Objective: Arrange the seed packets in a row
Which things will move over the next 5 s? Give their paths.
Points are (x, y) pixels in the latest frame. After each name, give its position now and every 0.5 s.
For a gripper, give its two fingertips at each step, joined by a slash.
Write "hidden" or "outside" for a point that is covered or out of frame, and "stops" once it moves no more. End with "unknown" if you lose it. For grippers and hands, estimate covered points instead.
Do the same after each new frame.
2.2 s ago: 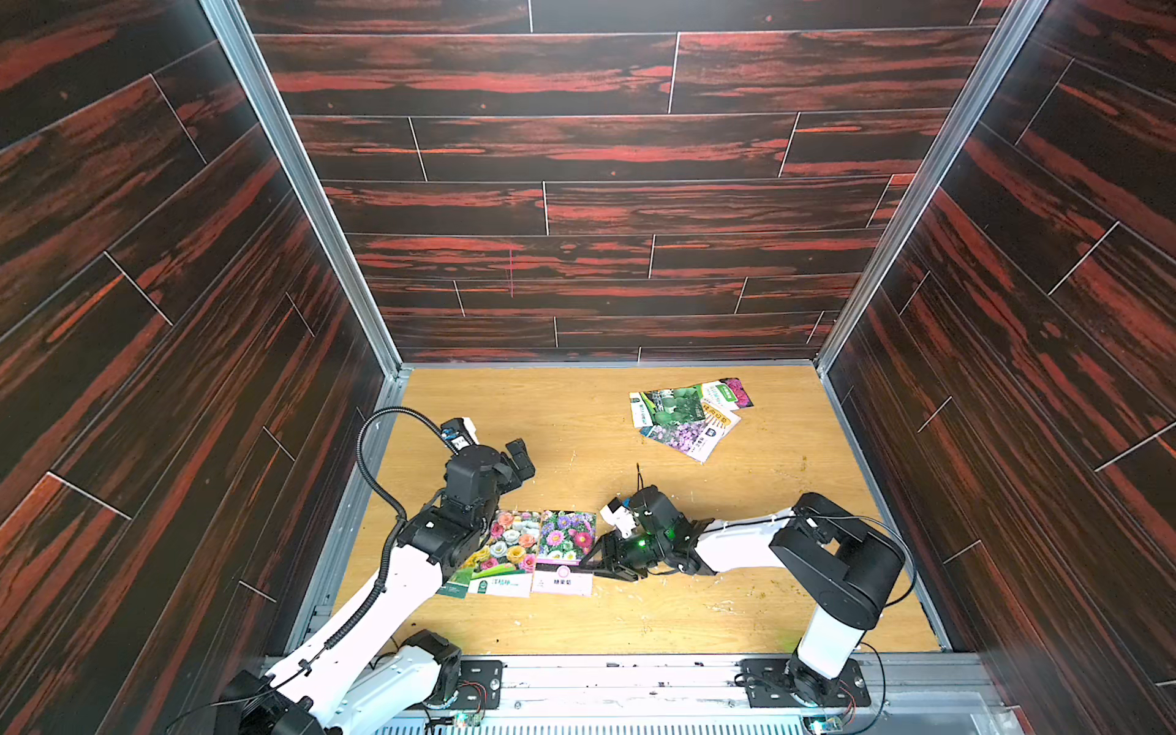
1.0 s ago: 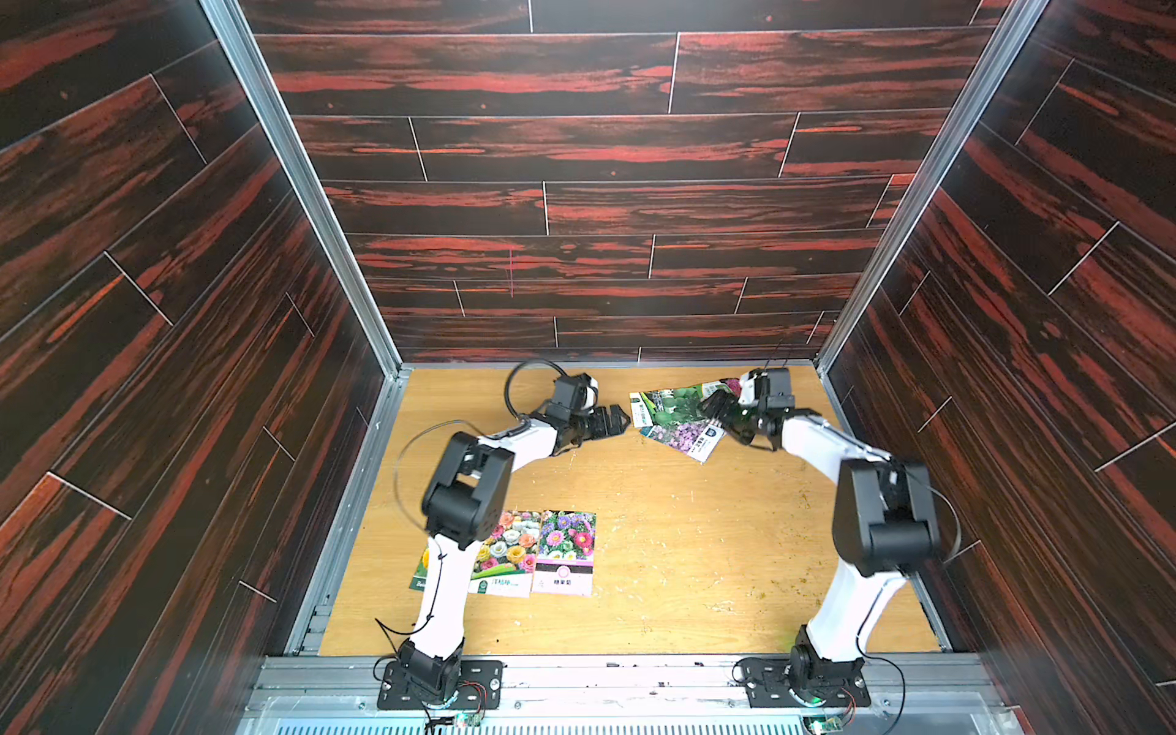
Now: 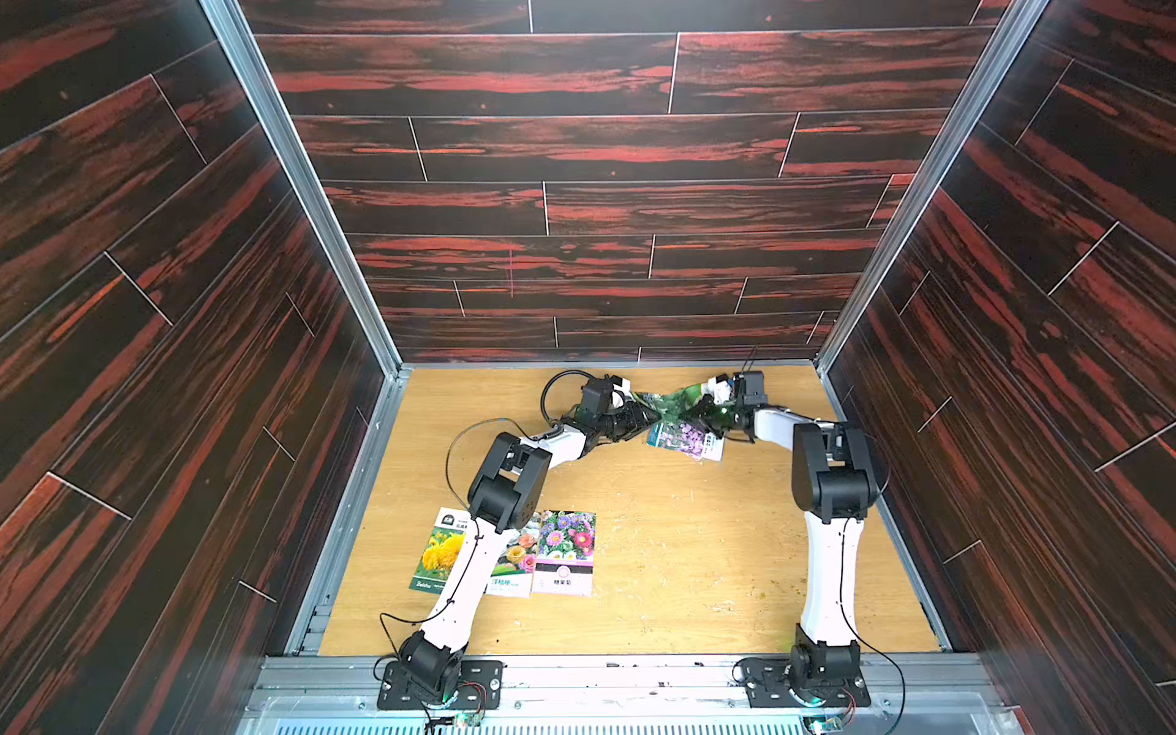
green leafy seed packet: (671, 402) (661, 409) (646, 431) (628, 457) (630, 458) (630, 439) (631, 433) (629, 441) (628, 475) (631, 526) (628, 547)
robot's left gripper: (651, 423)/(661, 415) (630, 438)/(644, 431) (588, 431)/(613, 428) (603, 455)/(619, 458) (626, 465)/(627, 465) (628, 448)/(628, 448) (630, 440)/(630, 439) (633, 441)/(633, 441) (585, 457)/(619, 442) (529, 453)/(567, 435) (526, 460)/(564, 442)
robot's right gripper: (682, 414)/(682, 414) (691, 405)/(692, 406) (672, 436)/(672, 436) (653, 455)/(653, 455) (656, 452)/(662, 453) (640, 467)/(645, 471) (649, 458)/(660, 459) (649, 462)/(651, 462) (650, 501)/(650, 501) (653, 562)/(653, 563) (644, 573)/(644, 573)

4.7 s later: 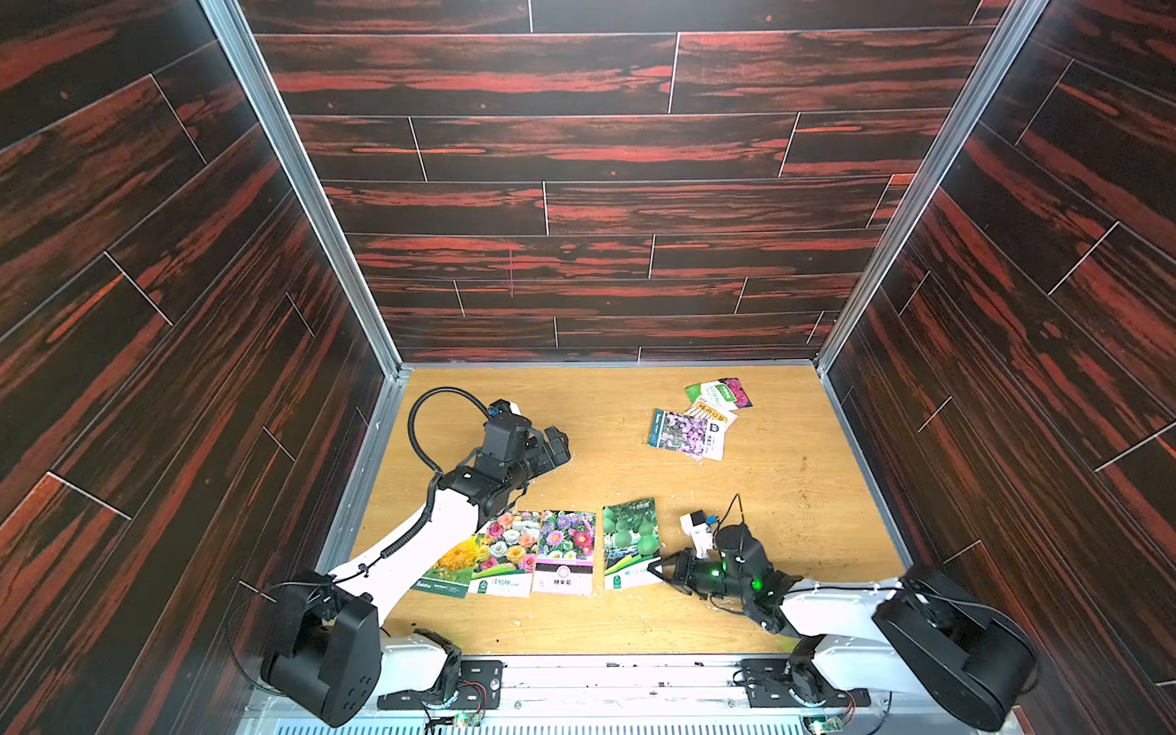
robot's left gripper: (527, 457)/(566, 439) (526, 460)/(564, 442) (527, 460)/(565, 442) (534, 462)/(572, 445) (593, 434)/(627, 426) (633, 439)/(664, 434) (667, 444)/(671, 443) (652, 438)/(654, 438) (668, 459)/(668, 459) (670, 462)/(671, 462) (633, 467)/(660, 470)
robot's right gripper: (648, 568)/(649, 569) (643, 574)/(644, 575) (634, 574)/(643, 580) (646, 535)/(677, 547) (716, 455)/(744, 477) (709, 424)/(726, 442) (702, 427)/(719, 445) (704, 449)/(716, 467) (674, 458)/(676, 469) (680, 447)/(679, 450) (675, 454)/(675, 455)

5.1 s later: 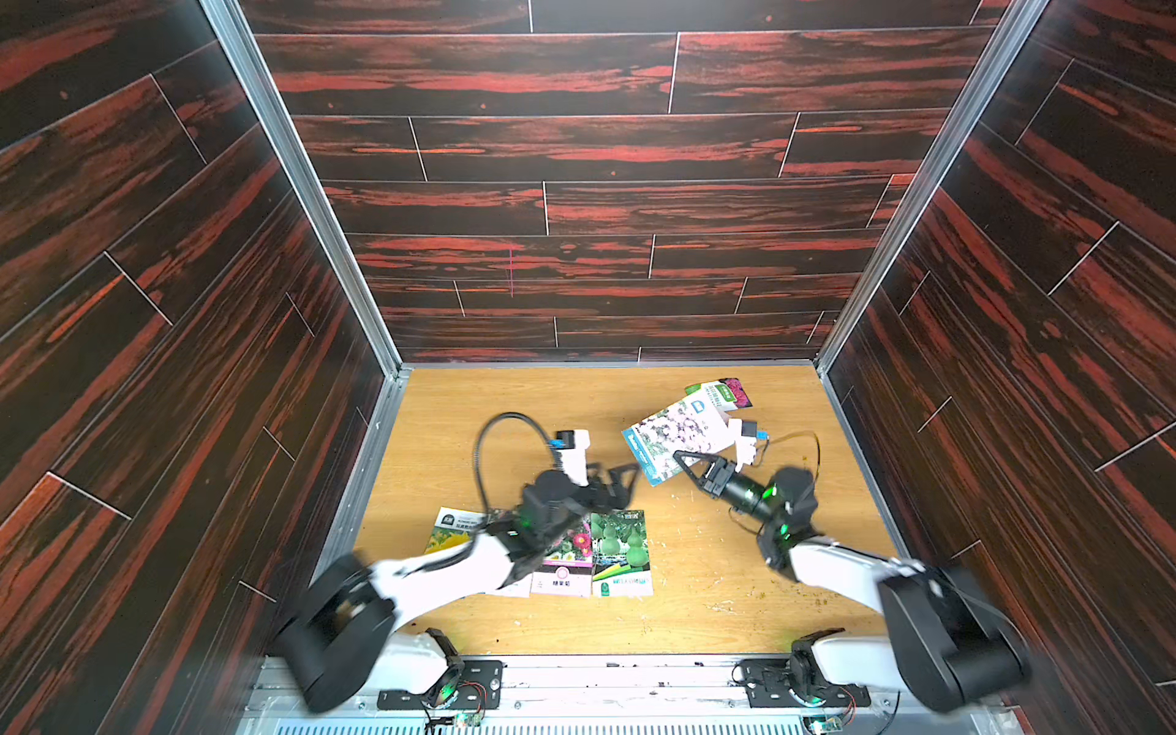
purple flower seed packet: (678, 437) (671, 496) (674, 514) (677, 504) (682, 507) (689, 550) (686, 555) (683, 559) stops
robot's left gripper: (602, 465)/(638, 466) (602, 477)/(635, 494) (658, 488)/(680, 505) (684, 481)/(685, 481) (673, 489)/(674, 489) (674, 530)/(675, 530) (660, 535)/(679, 531) (654, 520)/(681, 516) (645, 505)/(674, 503) (635, 502)/(666, 500) (633, 498)/(664, 497)
robot's right gripper: (675, 454)/(675, 454) (679, 512)/(680, 512) (681, 530)/(682, 530) (682, 526)/(685, 528) (713, 512)/(730, 521) (712, 522)/(731, 534) (699, 529)/(715, 542) (695, 530)/(710, 544) (691, 531)/(706, 544) (694, 557)/(712, 570) (686, 567)/(705, 579)

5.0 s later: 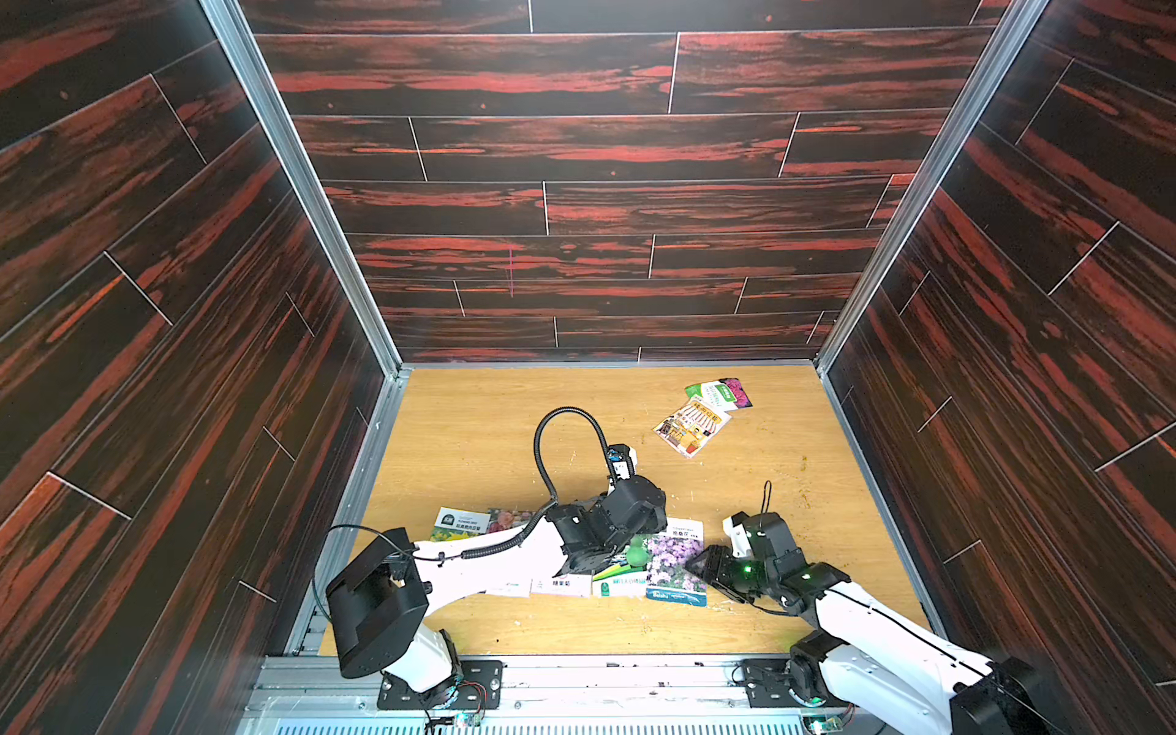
orange and white seed packet: (693, 426) (693, 426) (693, 426) (693, 426) (691, 429) (687, 434) (683, 440) (689, 473) (703, 507) (707, 518) (722, 496)
robot's left gripper: (633, 498)/(664, 497) (630, 501)/(661, 500) (627, 502)/(658, 501) (619, 464)/(664, 462) (635, 434)/(670, 436) (653, 428)/(677, 421) (644, 442)/(665, 435) (640, 422)/(655, 416) (670, 495)/(685, 500) (699, 513)/(699, 513) (711, 494)/(712, 494)
robot's right gripper: (686, 567)/(705, 579) (681, 541)/(702, 552) (682, 530)/(703, 540) (712, 463)/(730, 483) (720, 403)/(736, 427) (701, 404)/(708, 415) (696, 428)/(696, 428) (697, 463)/(697, 463) (719, 488)/(719, 488) (721, 498)/(721, 498) (729, 494)/(745, 505)

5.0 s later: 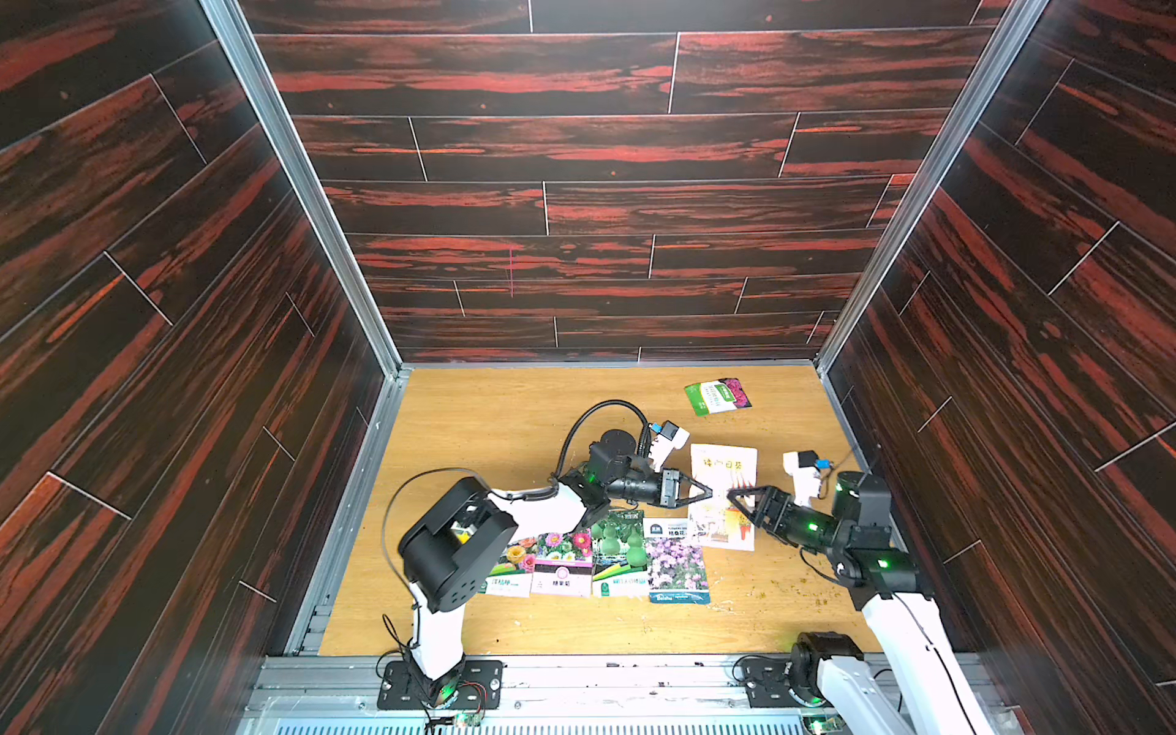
orange and white seed packet: (722, 496) (733, 502) (742, 479) (744, 475) (747, 497) (739, 530) (739, 539) (737, 546) stops
robot's left gripper: (711, 494)/(712, 494) (725, 497)/(725, 497) (734, 473)/(735, 473) (734, 469)/(734, 469) (692, 477)/(714, 464) (644, 463)/(667, 450) (639, 471)/(662, 458) (638, 465)/(662, 457) (639, 468)/(662, 460) (638, 470)/(662, 461) (635, 479)/(661, 470)
robot's right gripper: (729, 494)/(745, 505) (742, 470)/(749, 482) (746, 497)/(751, 507) (756, 506)/(757, 512) (760, 521)/(761, 521) (753, 553)/(753, 554) (756, 563)/(757, 564) (758, 573)/(758, 574) (758, 574)/(760, 578) (770, 567)/(789, 600) (759, 527)/(780, 554)

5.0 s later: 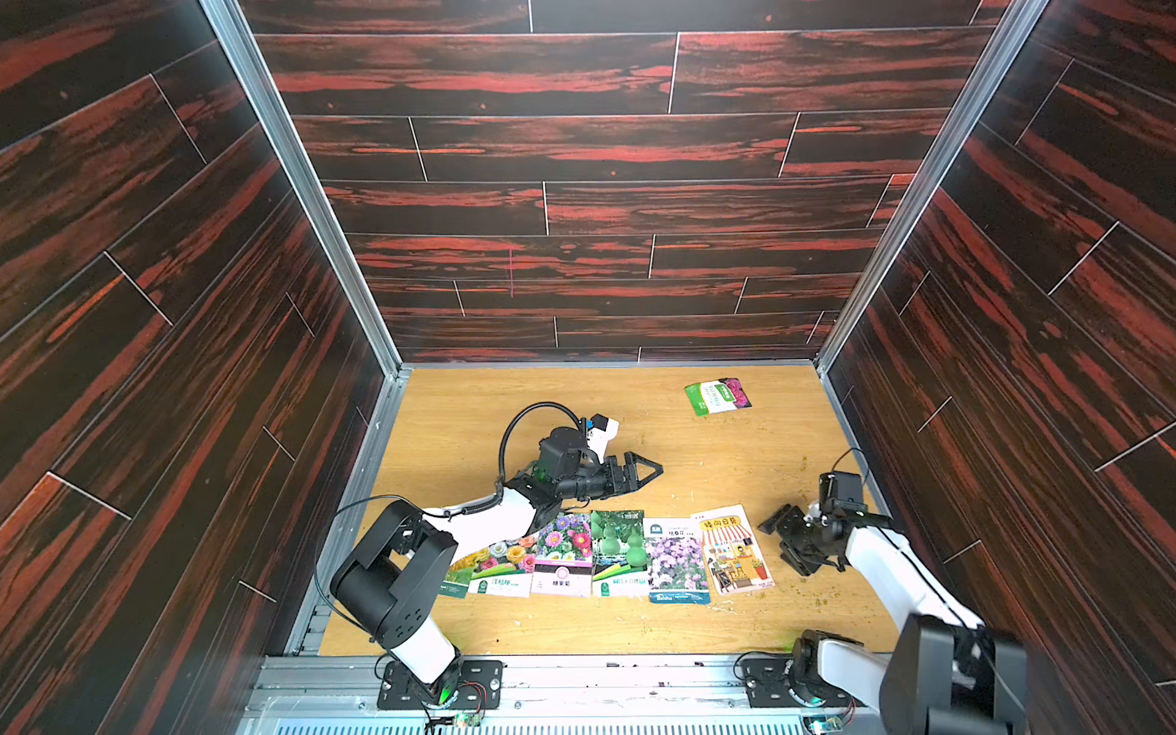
green and magenta seed packet: (718, 395) (718, 395) (718, 395) (718, 395) (718, 395) (714, 397) (682, 408) (638, 421) (638, 421) (638, 421) (645, 434)
robot's left gripper: (636, 478)/(661, 470) (633, 481)/(660, 473) (632, 480)/(660, 472) (637, 468)/(667, 462) (636, 446)/(667, 443) (638, 447)/(667, 444) (638, 445)/(665, 439) (623, 446)/(644, 433) (601, 446)/(628, 434) (599, 409)/(625, 397) (615, 427)/(627, 416)
robot's right gripper: (760, 527)/(781, 554) (749, 523)/(769, 548) (743, 539)/(761, 564) (752, 479)/(777, 512) (761, 369)/(785, 394) (740, 359)/(758, 379) (686, 378)/(702, 395) (660, 434)/(672, 449) (659, 426)/(676, 442) (655, 395)/(675, 409) (635, 406)/(652, 420)

